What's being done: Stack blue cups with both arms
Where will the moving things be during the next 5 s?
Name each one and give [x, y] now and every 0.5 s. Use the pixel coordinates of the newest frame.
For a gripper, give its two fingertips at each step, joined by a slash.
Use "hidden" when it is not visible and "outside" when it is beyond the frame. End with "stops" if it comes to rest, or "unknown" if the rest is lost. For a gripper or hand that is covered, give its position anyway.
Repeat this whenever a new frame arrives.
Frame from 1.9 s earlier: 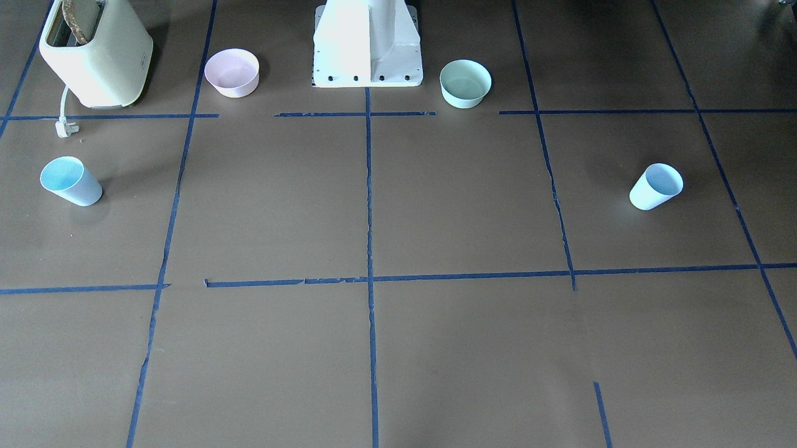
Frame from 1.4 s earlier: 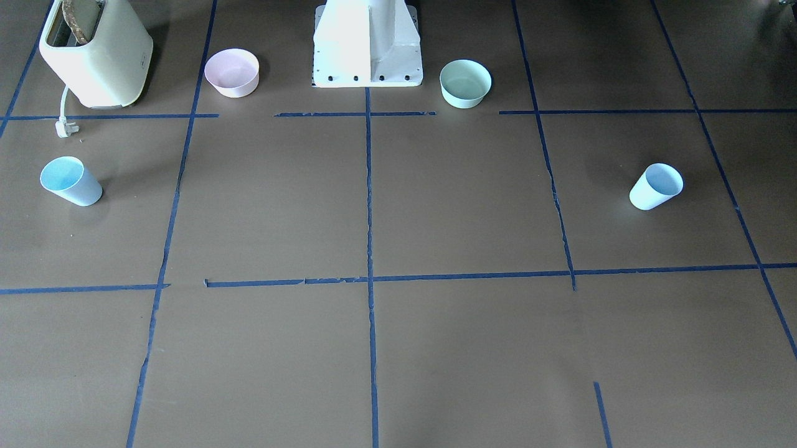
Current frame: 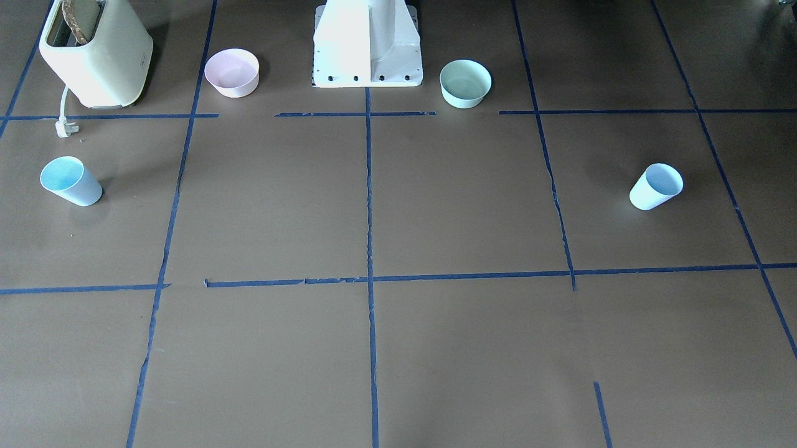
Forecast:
pale blue cup: [656, 187] [656, 187] [656, 187] [656, 187] [647, 188] [573, 195] [499, 203] [431, 213] [373, 228] [367, 227] [366, 227]
robot's left gripper: outside outside/[777, 158] [744, 176]/[703, 174] [704, 175]/[666, 174] [692, 181]/[658, 180] [670, 187]/[662, 187] [561, 205]/[560, 205] [437, 213]/[436, 213] [393, 225]/[391, 225] [385, 225]/[383, 225] [392, 230]/[362, 229]
robot's right gripper: outside outside outside outside outside outside outside outside outside outside [2, 187]/outside

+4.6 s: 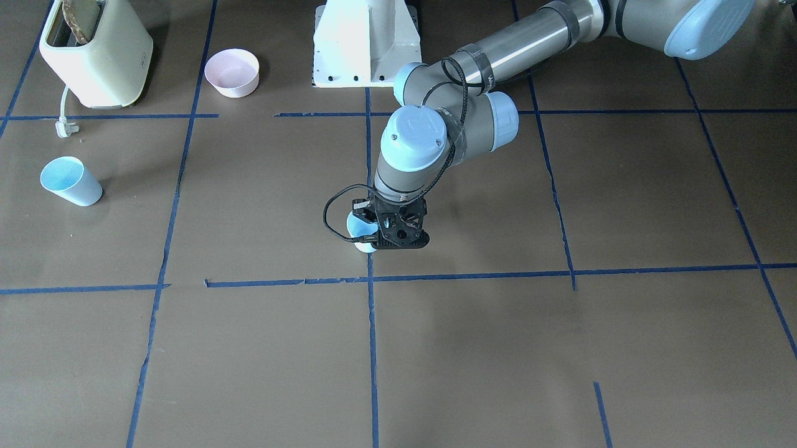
light blue cup: [71, 182] [71, 182] [71, 182] [71, 182] [72, 181] [81, 177] [119, 179] [213, 187] [322, 191] [347, 201] [371, 210]
robot's left gripper: [385, 225]/[381, 225] [395, 230]/[361, 230] [407, 227]/[360, 226] [407, 225]/[360, 224] [416, 221]/[370, 219] [428, 225]/[381, 223] [499, 231]/[453, 230] [584, 220]/[539, 217] [604, 217]/[560, 216] stops
robot's right gripper: outside [6, 187]/outside [47, 188]/[3, 196] [59, 178]/[17, 187] [72, 178]/[35, 185] [71, 182]/[62, 184] [87, 189]/[86, 189] [205, 189]/[203, 189] [321, 195]/[320, 195] [353, 206]/[352, 206] [353, 209]/[352, 209]

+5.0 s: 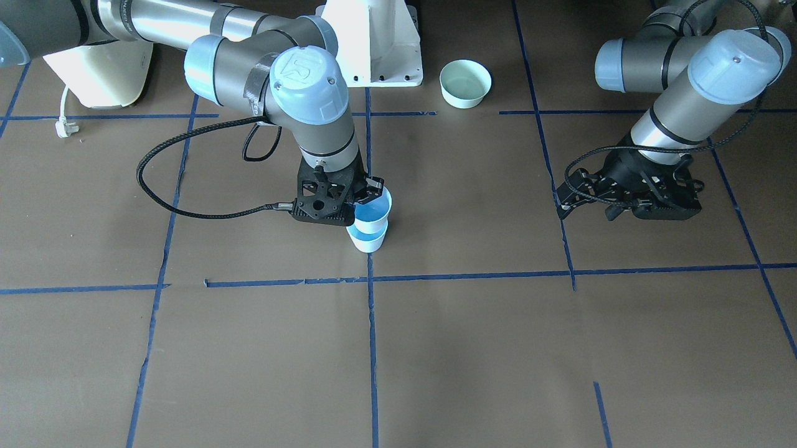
robot's left gripper: [605, 217]/[561, 216] [604, 215]/[560, 213] [609, 215]/[564, 213] [688, 222]/[639, 215] outside/[768, 204] outside outside outside outside outside outside
robot's right gripper: [353, 209]/[352, 209] [353, 210]/[350, 209] [351, 209]/[318, 205] [204, 203]/[151, 205] [23, 218]/outside outside outside outside outside outside outside

